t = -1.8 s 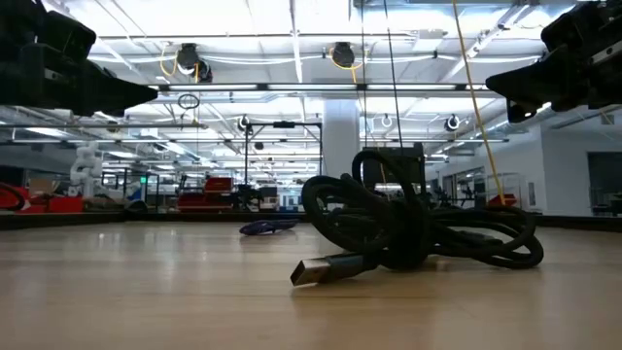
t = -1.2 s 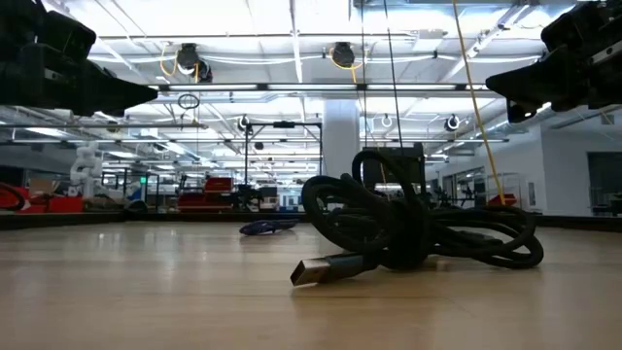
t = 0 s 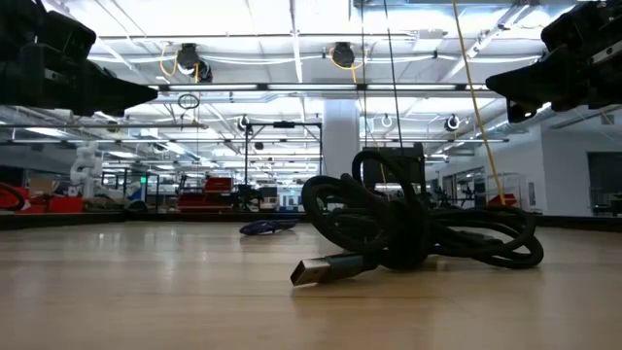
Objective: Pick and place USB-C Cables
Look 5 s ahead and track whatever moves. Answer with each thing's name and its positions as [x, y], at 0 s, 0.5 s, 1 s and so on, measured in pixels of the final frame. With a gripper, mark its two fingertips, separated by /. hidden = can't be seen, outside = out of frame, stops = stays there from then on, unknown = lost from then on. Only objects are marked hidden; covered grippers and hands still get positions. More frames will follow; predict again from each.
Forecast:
robot's left gripper: [155, 95]/[154, 94] [156, 90]/[155, 90] [156, 86]/[155, 85] [152, 69]/[150, 67] [145, 10]/[145, 10] outside outside outside outside outside outside
robot's right gripper: [490, 94]/[490, 94] [490, 94]/[490, 94] [490, 94]/[490, 94] [486, 95]/[486, 95] [485, 91]/[485, 91] [485, 90]/[485, 90] [485, 90]/[485, 90] [488, 52]/[488, 52] outside outside outside

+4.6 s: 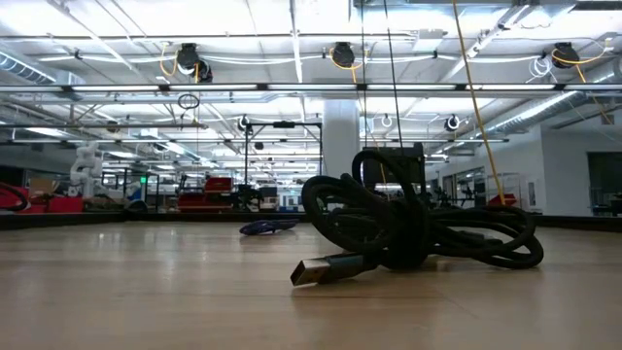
black braided USB cable bundle: [416, 224] [416, 224] [416, 224] [416, 224] [416, 224] [423, 225] [416, 197] [397, 149] hidden hidden hidden
robot's left gripper: outside outside [277, 33]/[274, 26] [343, 118]/[344, 84] [330, 201]/[347, 160] [365, 212]/[395, 163] [369, 219]/[373, 210] [318, 138]/[318, 130] outside outside outside
robot's right gripper: outside outside [411, 21]/[411, 21] [417, 49]/[417, 49] [419, 52]/[419, 52] [420, 54]/[420, 54] [422, 57]/[422, 57] [424, 62]/[424, 62] stops

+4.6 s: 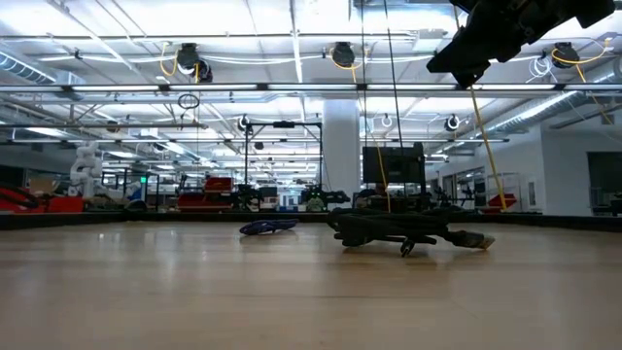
robot's right gripper: [424, 62]/[424, 62] [423, 61]/[423, 61] [415, 46]/[415, 46] [415, 45]/[415, 45] [415, 45]/[415, 45] [414, 43]/[414, 43] [414, 43]/[414, 43] [412, 38]/[412, 38] [405, 58]/[405, 58] [374, 71]/[371, 78] [368, 133]/[364, 144]

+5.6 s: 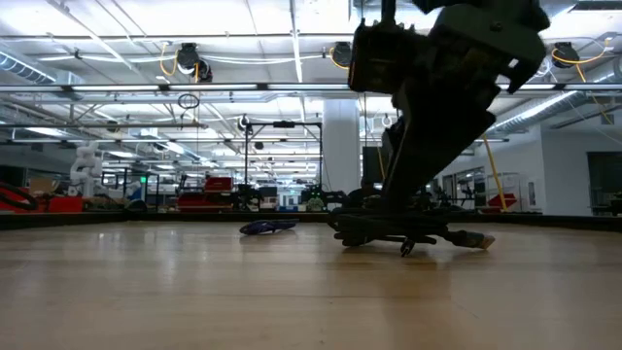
black coiled USB cable: [404, 229] [405, 163] [406, 97] [407, 31] hidden hidden hidden hidden hidden hidden hidden
robot's right gripper: [370, 209]/[367, 217] [373, 232]/[370, 238] [370, 205]/[370, 205] [382, 8]/[381, 11] outside outside outside outside outside outside outside

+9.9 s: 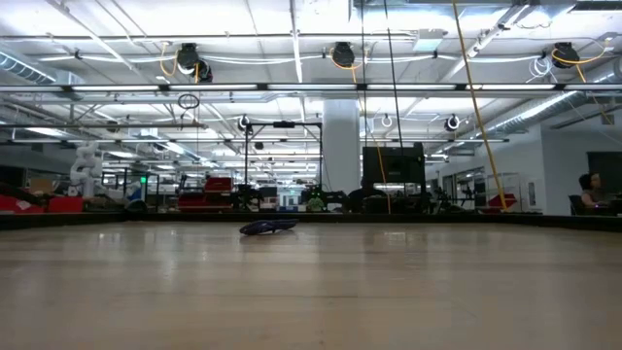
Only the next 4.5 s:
robot's left gripper: outside outside outside outside outside outside outside outside outside [45, 16]/outside

